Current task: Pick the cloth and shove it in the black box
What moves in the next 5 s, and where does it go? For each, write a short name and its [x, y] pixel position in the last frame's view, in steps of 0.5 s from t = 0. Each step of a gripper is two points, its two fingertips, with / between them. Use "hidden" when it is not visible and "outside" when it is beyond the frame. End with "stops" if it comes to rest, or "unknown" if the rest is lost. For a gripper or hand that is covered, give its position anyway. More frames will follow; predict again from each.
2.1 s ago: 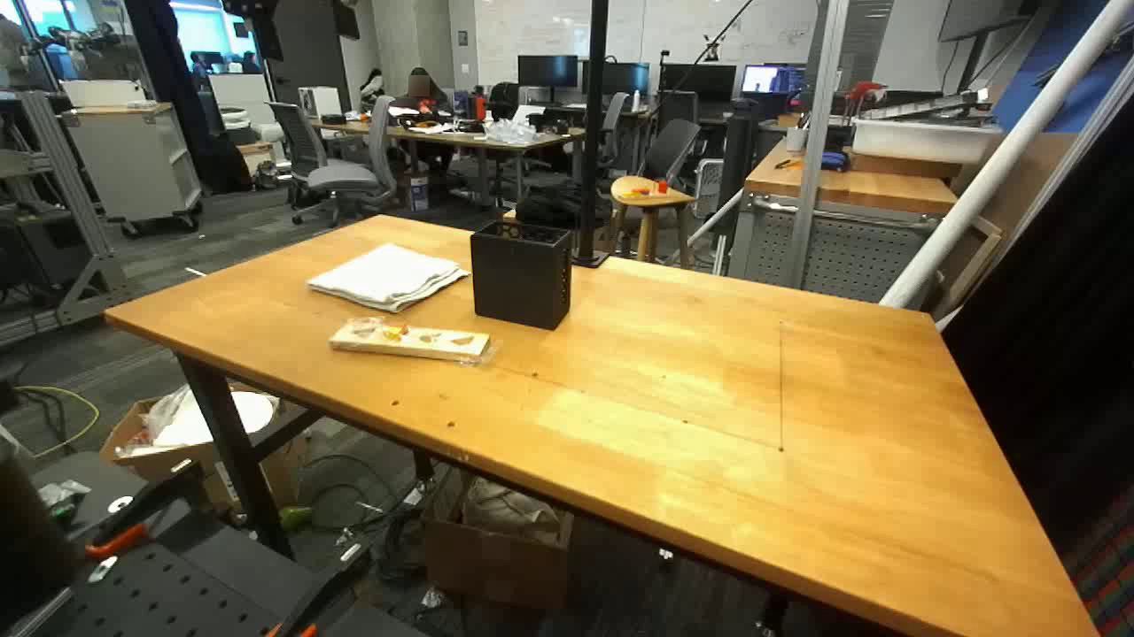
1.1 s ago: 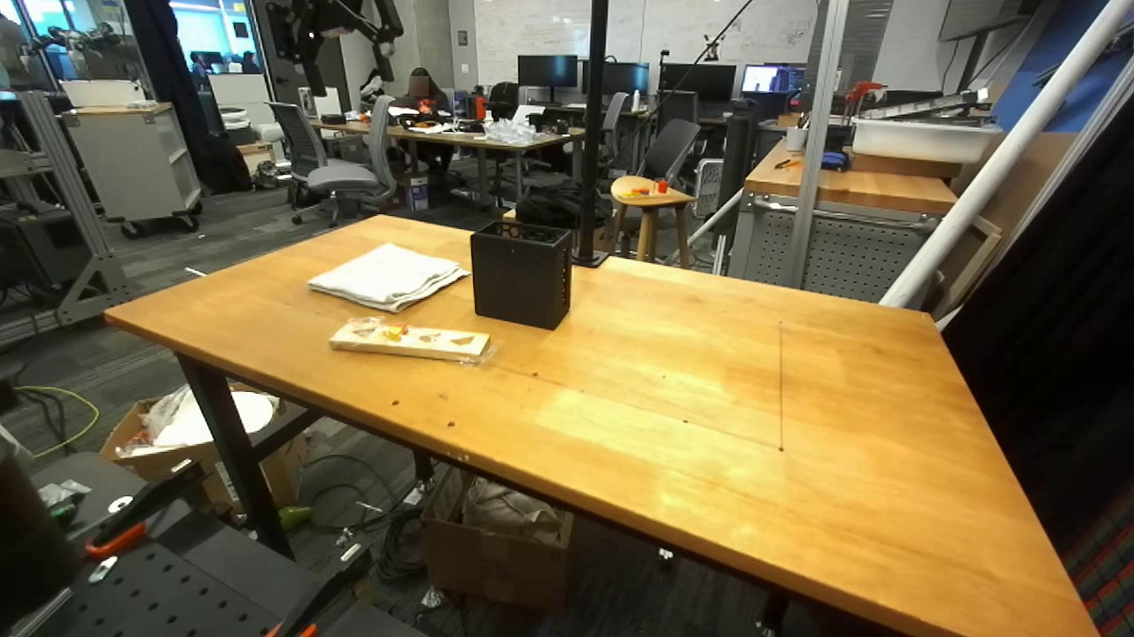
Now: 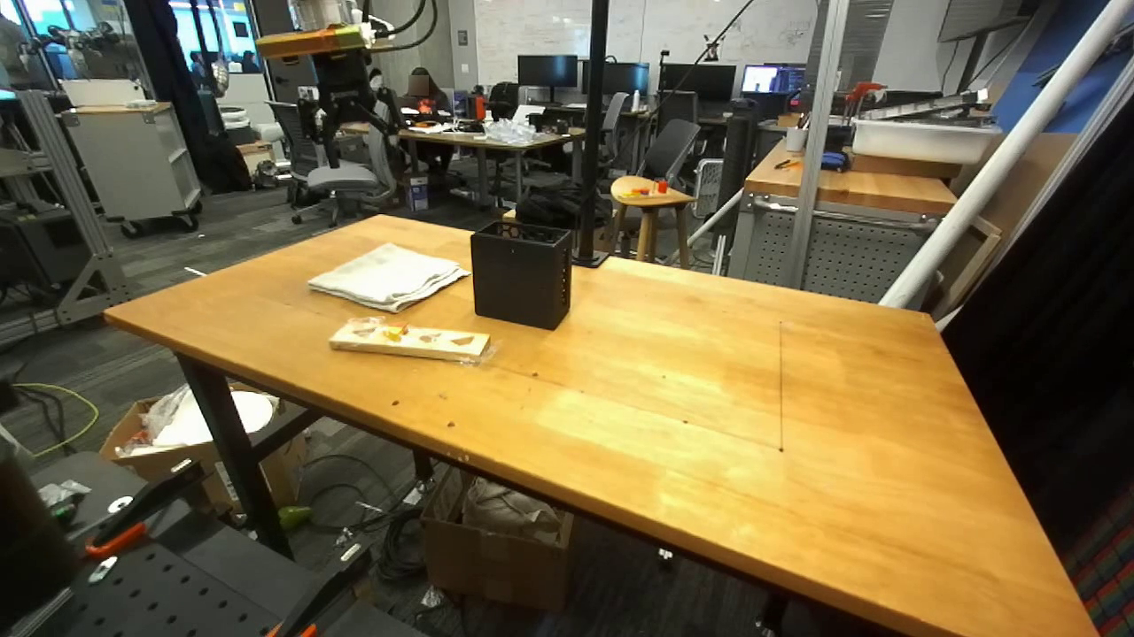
white cloth: [388, 276] [388, 276] [388, 276] [388, 276] [388, 275] [389, 274] [392, 273] [389, 230] [387, 188] [423, 150] [497, 127]
gripper: [393, 162]/[340, 169] [410, 200]/[360, 206] [432, 245]/[387, 250] [431, 270]/[387, 273] [424, 270]/[396, 271] [416, 268]/[406, 268] [415, 257]/[405, 257] [406, 204]/[395, 205] [397, 154]/[385, 155] [438, 116]/[425, 118] [516, 86]/[501, 88]

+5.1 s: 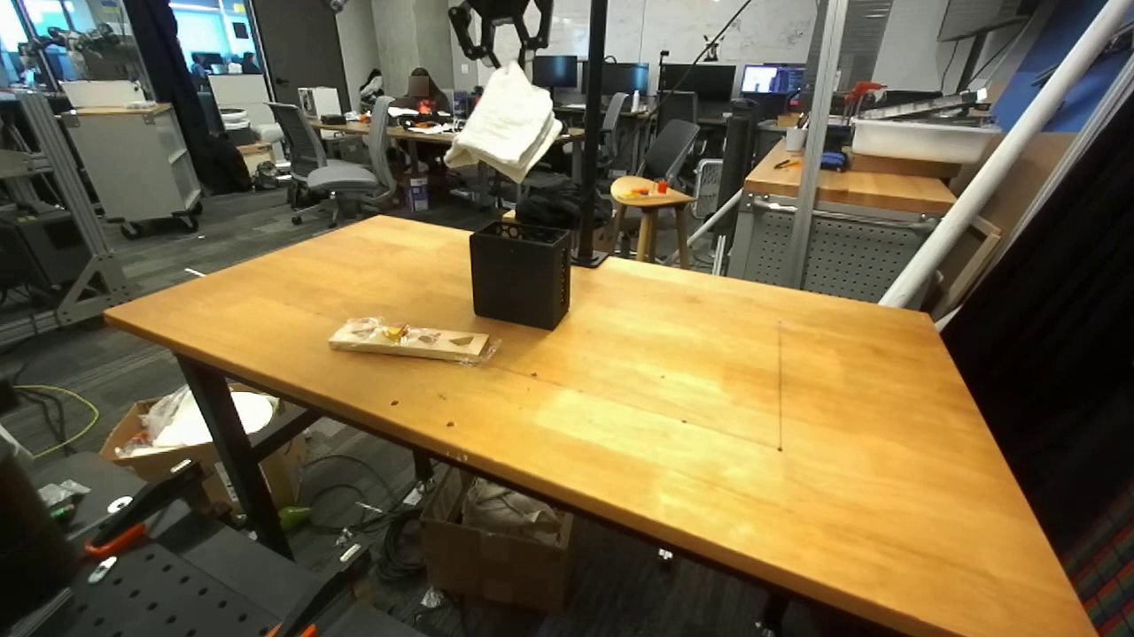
white cloth: [507, 124] [517, 127] [513, 150] [508, 179] [501, 211] [500, 234] [501, 251] [501, 259] stops
gripper: [524, 85]/[509, 87] [536, 88]/[521, 91] [530, 109]/[515, 111] [532, 141]/[518, 142] [525, 175]/[512, 175] [518, 203]/[505, 202] [512, 228]/[500, 226] [506, 240]/[494, 238] [506, 244]/[494, 242] [507, 247]/[494, 243] [514, 253]/[502, 249]

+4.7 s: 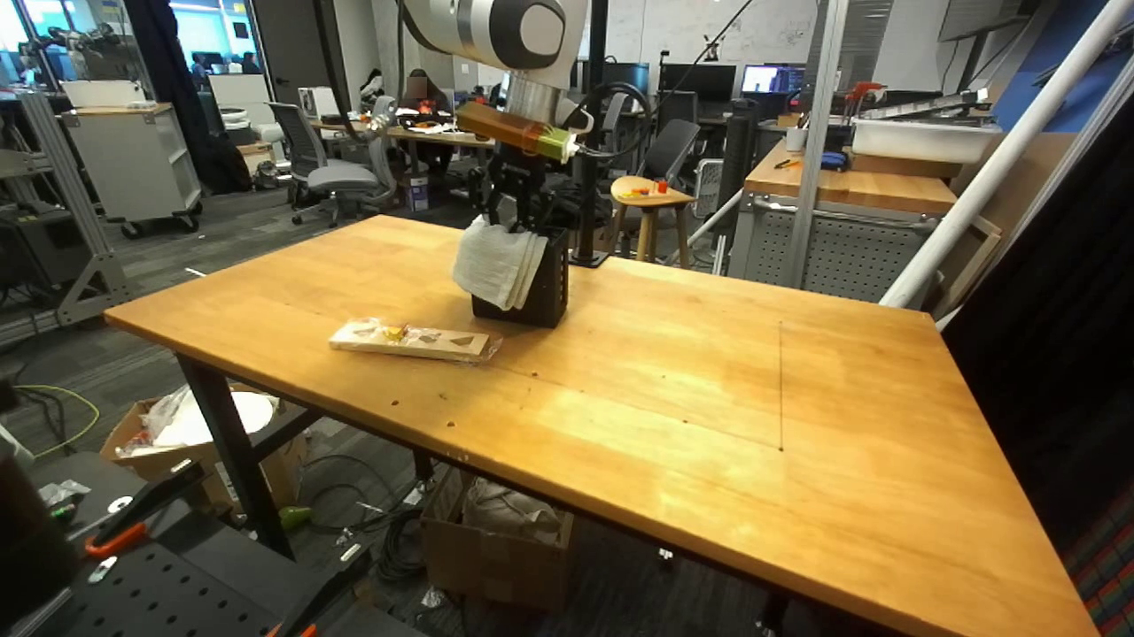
gripper: [508, 248]/[496, 244] [515, 256]/[503, 252] [513, 260]/[500, 255] [521, 254]/[508, 250] [537, 241]/[497, 230] [545, 212]/[485, 199] [542, 153]/[499, 150] [522, 126]/[516, 126] [523, 166]/[523, 166] [514, 196]/[513, 196] [512, 220]/[512, 220]

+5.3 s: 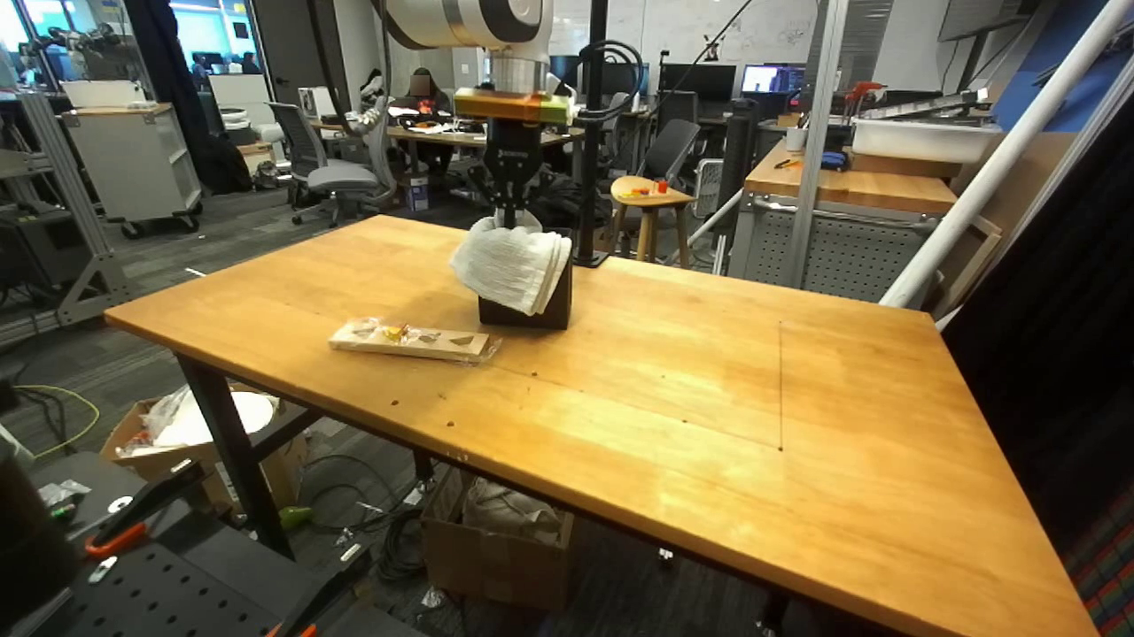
gripper: [512, 236]/[511, 236] [506, 249]/[506, 249] [506, 254]/[506, 254] [510, 259]/[510, 259] [513, 270]/[512, 270] [516, 267]/[516, 267] [525, 216]/[525, 216] [510, 183]/[509, 183] [498, 187]/[497, 187] [507, 186]/[506, 186] [522, 205]/[521, 205]

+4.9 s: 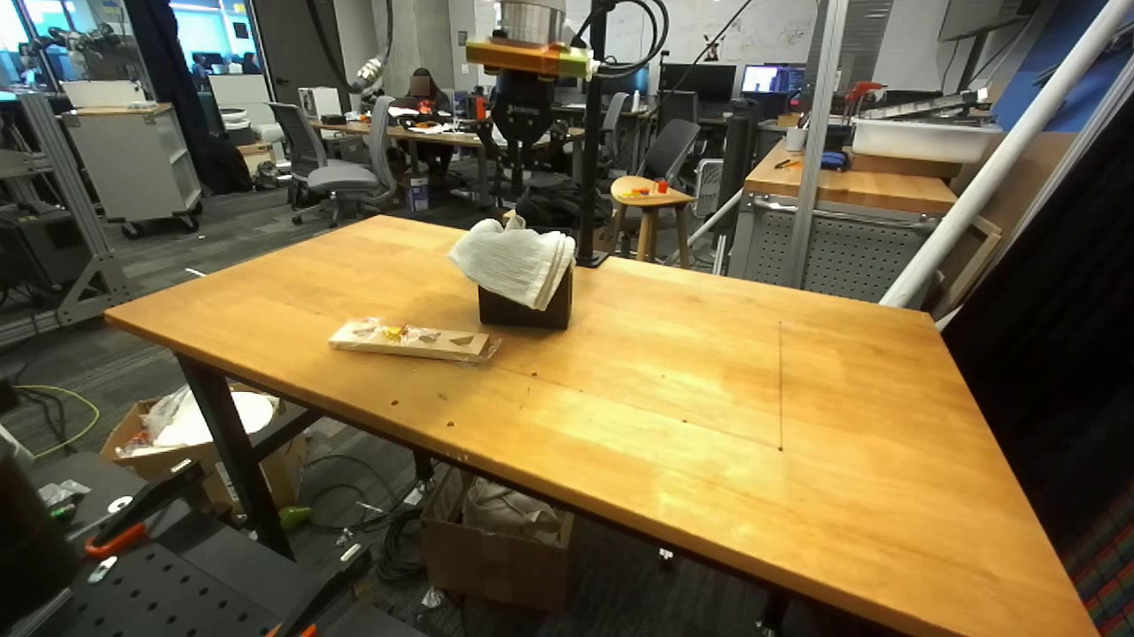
gripper: [518, 198]/[518, 198] [529, 224]/[529, 224] [538, 256]/[537, 256] [542, 283]/[541, 283] [534, 283]/[533, 283] [531, 254]/[531, 254] [525, 212]/[524, 212] [526, 248]/[526, 248] [527, 277]/[519, 275] [545, 281]/[504, 270] [566, 299]/[511, 280]

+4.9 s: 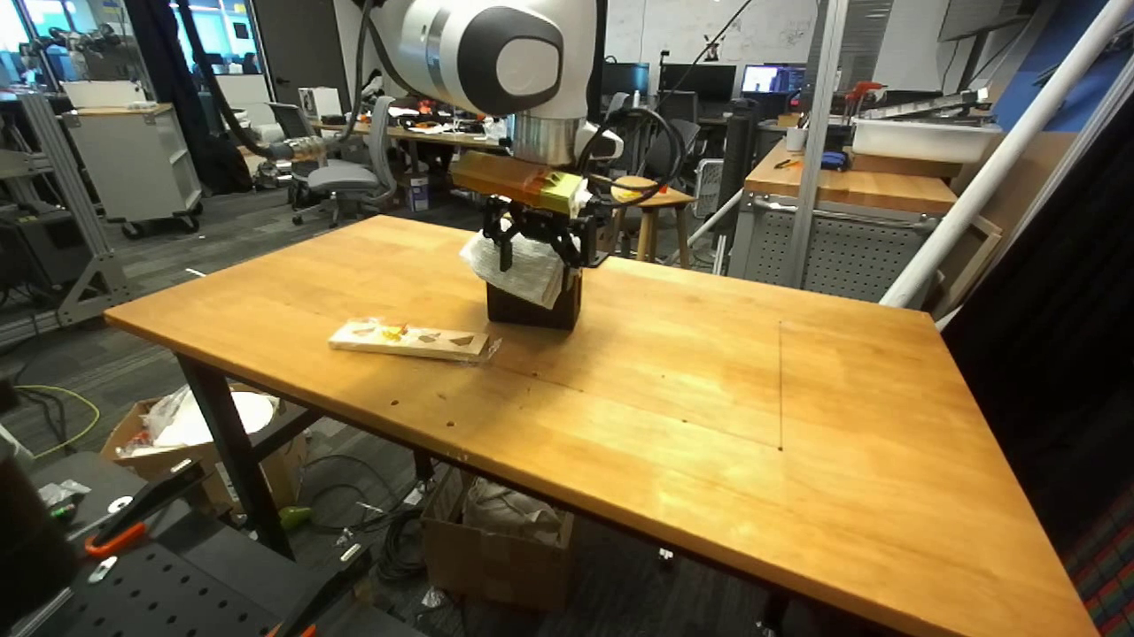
white cloth: [523, 260] [523, 260] [528, 253] [530, 251] [532, 241] [535, 212] [530, 212] [532, 214] [535, 216] stops
gripper: [564, 289]/[508, 273] [565, 301]/[516, 278] [548, 281]/[520, 265] [536, 275]/[533, 274] [542, 246]/[539, 245] [533, 202]/[530, 202] [522, 205]/[518, 205] [535, 215]/[531, 215] [538, 214]/[534, 214] [553, 209]/[550, 208] [554, 228]/[551, 228]

